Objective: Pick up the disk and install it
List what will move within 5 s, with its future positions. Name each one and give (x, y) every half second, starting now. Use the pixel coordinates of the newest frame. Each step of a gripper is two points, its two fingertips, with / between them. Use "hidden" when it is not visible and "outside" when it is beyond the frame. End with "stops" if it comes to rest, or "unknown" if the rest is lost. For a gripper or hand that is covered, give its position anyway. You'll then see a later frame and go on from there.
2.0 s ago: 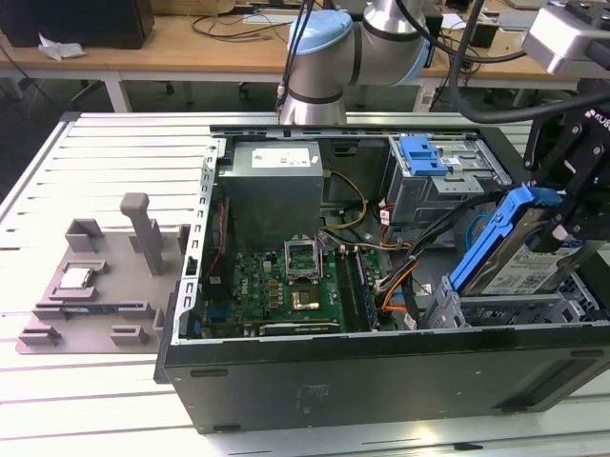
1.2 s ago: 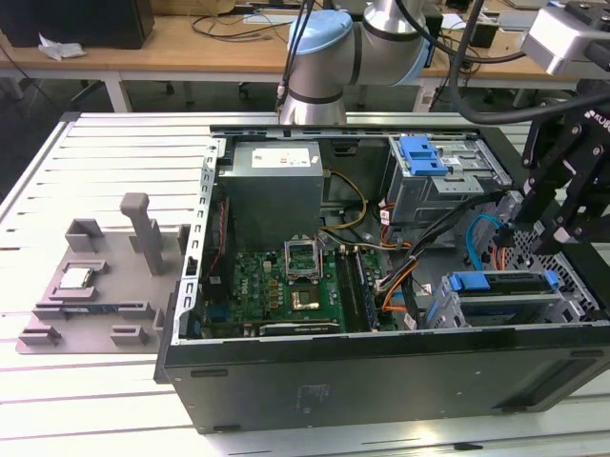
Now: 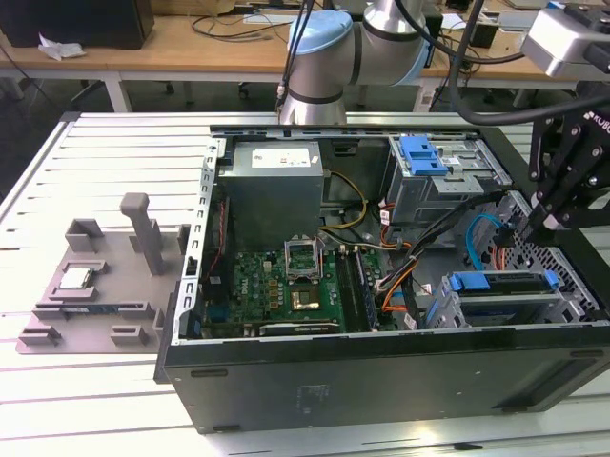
black two-finger gripper: (528, 235)/(532, 240) (539, 233)/(543, 238) (543, 230)/(547, 235) (538, 227)/(541, 232) (532, 224)/(536, 228) (527, 220)/(531, 225) (521, 217)/(525, 222) (521, 218)/(528, 225) (519, 216)/(530, 227) (517, 213)/(531, 227) (513, 213)/(527, 227)

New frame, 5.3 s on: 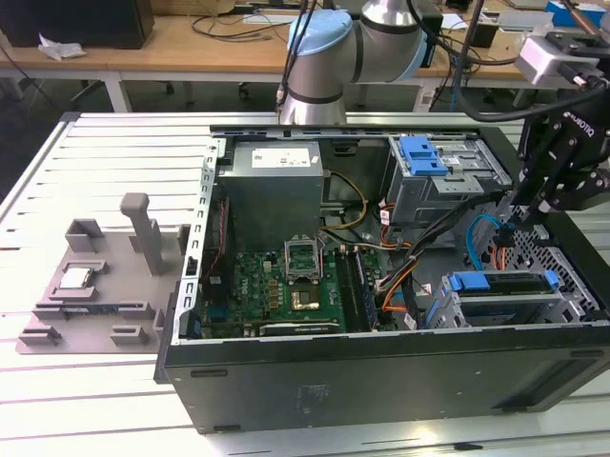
black two-finger gripper: (512, 214)/(525, 228) (510, 216)/(523, 230) (510, 219)/(519, 229) (512, 222)/(518, 229) (512, 224)/(516, 229) (512, 225)/(516, 230) (511, 226)/(515, 231) (512, 229)/(515, 233) (513, 232)/(517, 237) (514, 235)/(518, 240) (515, 239)/(519, 243)

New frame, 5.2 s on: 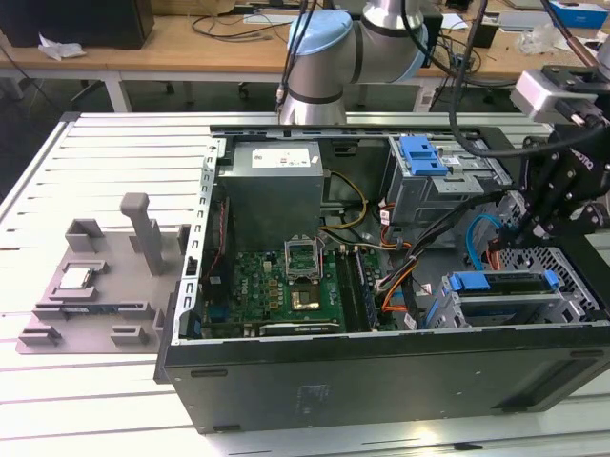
multicolored SATA power cable: (502, 248) (508, 254) (510, 258) stops
black two-finger gripper: (516, 240)/(519, 245) (523, 261)/(527, 266) (524, 268)/(528, 273) (522, 270)/(526, 275) (521, 271)/(525, 276) (520, 271)/(524, 276) (520, 271)/(524, 276) (519, 272)/(523, 277) (518, 273)/(523, 278) (517, 272)/(524, 280) (523, 258)/(532, 267)

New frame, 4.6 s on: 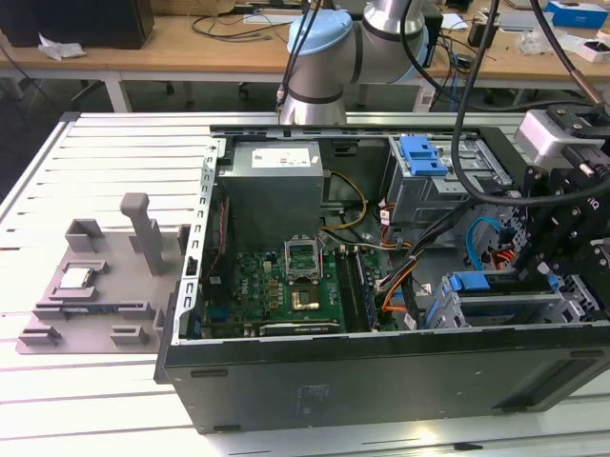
black two-finger gripper: (517, 272)/(524, 280) (526, 254)/(534, 263) (536, 237)/(544, 245) (540, 232)/(548, 240) (541, 230)/(549, 238) (541, 229)/(550, 239) (538, 224)/(554, 242) (528, 223)/(546, 245) (513, 226)/(530, 247) (498, 228)/(514, 249) (493, 233)/(506, 249)

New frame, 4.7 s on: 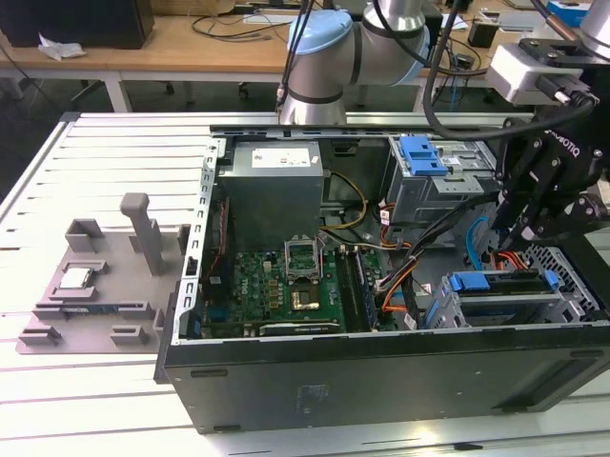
blue SATA data cable: (482, 238) (483, 238) (484, 239) (485, 241) (486, 245) (488, 248) (489, 249) stops
black two-finger gripper: (492, 229)/(507, 250) (494, 235)/(504, 249) (496, 240)/(502, 247) (498, 245)/(503, 250) (499, 255)/(504, 261) (500, 263)/(505, 268) (502, 268)/(507, 274) (504, 271)/(509, 277) (505, 273)/(510, 279) stops

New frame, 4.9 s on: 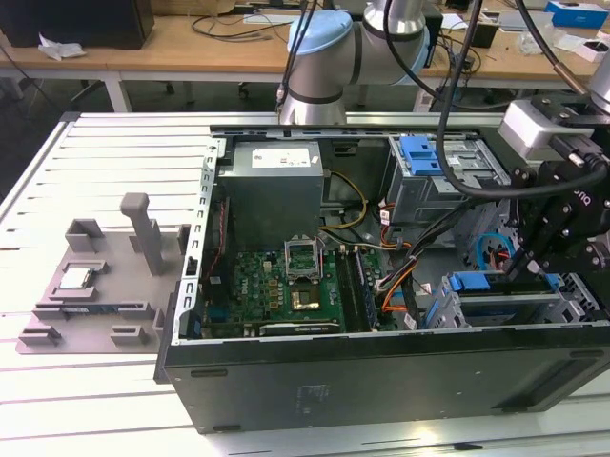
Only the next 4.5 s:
black two-finger gripper: (510, 275)/(515, 281) (508, 273)/(512, 279) (505, 272)/(510, 277) (503, 270)/(508, 276) (502, 269)/(507, 277) (501, 269)/(508, 278) (500, 269)/(508, 280) (508, 253)/(515, 263) (516, 236)/(523, 245) (520, 227)/(527, 235)

